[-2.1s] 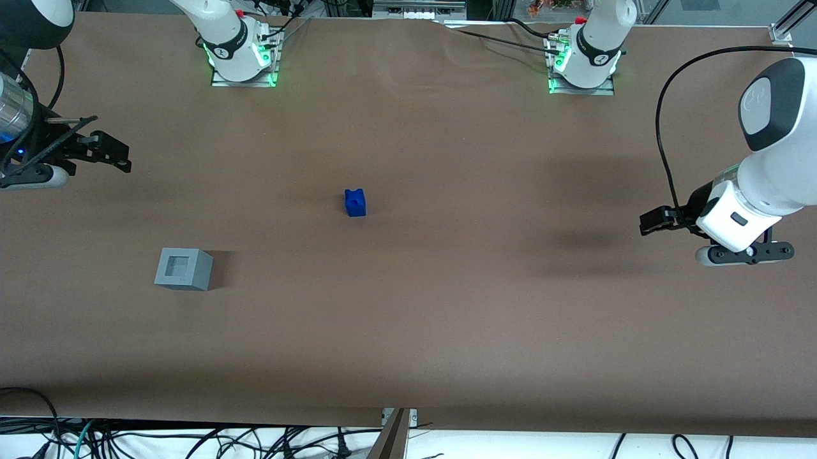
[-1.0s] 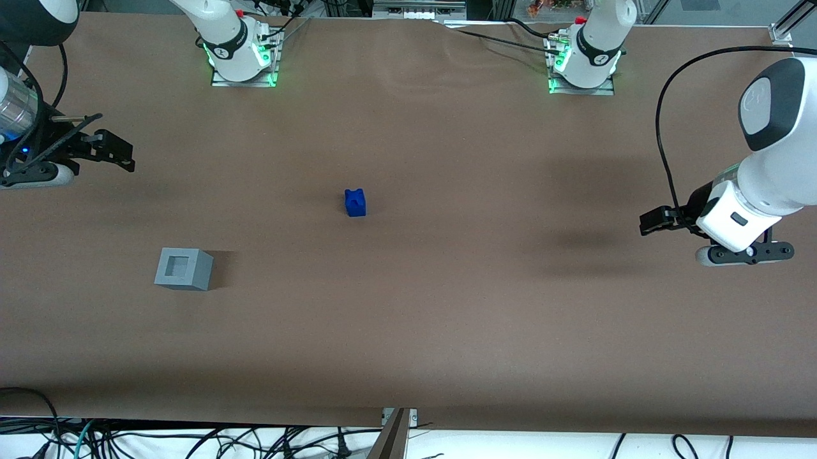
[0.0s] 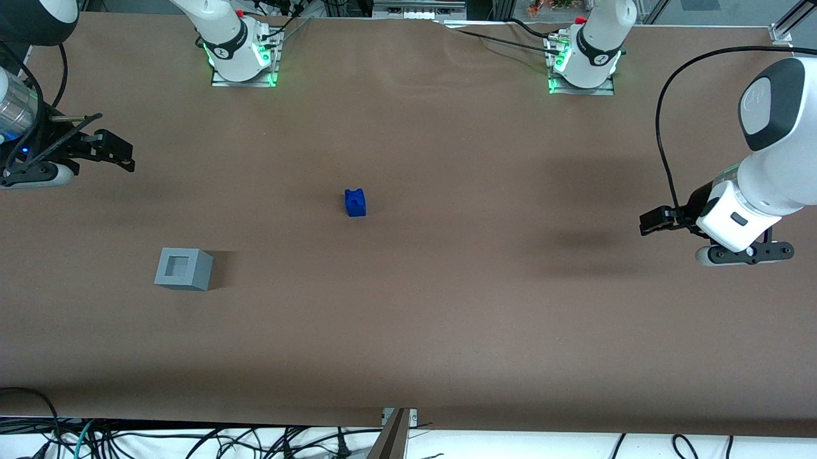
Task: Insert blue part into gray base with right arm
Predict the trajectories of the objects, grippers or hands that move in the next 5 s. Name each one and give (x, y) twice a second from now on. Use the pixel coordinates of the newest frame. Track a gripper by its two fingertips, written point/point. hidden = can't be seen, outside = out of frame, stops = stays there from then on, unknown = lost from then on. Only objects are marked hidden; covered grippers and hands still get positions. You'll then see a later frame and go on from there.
blue part: (355, 203) (355, 203) (355, 203) (355, 203) (355, 203) (354, 203) (331, 213) (241, 238) (182, 251) (172, 254) (170, 256)
gripper: (80, 172)/(130, 168) (134, 165)/(182, 156) (259, 174)/(300, 166) (325, 194)/(361, 191) (336, 200)/(369, 198) (348, 201)/(366, 200) (322, 209)/(341, 209) (224, 234)/(246, 234) (162, 245)/(184, 244) stops

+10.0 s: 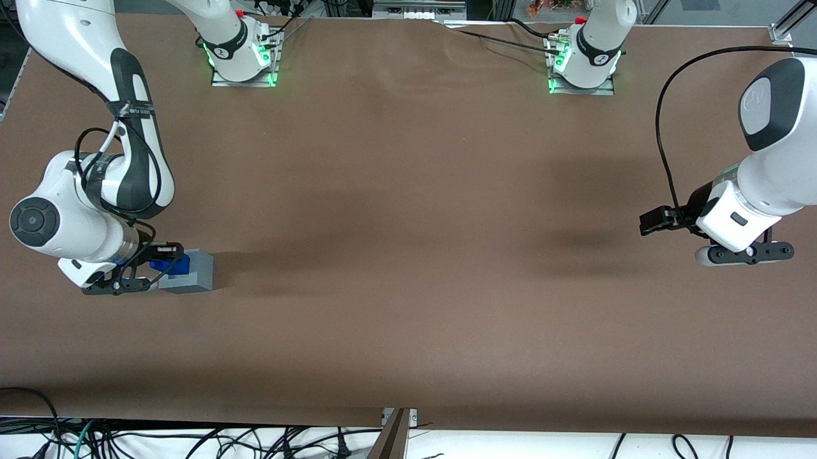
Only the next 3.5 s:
gripper: (159, 260)/(180, 259) (159, 260)/(180, 259) (162, 264)/(182, 262) (160, 264)/(186, 263) (150, 266)/(188, 264) (124, 236)/(165, 232) (105, 189)/(153, 181) (110, 180)/(156, 176)

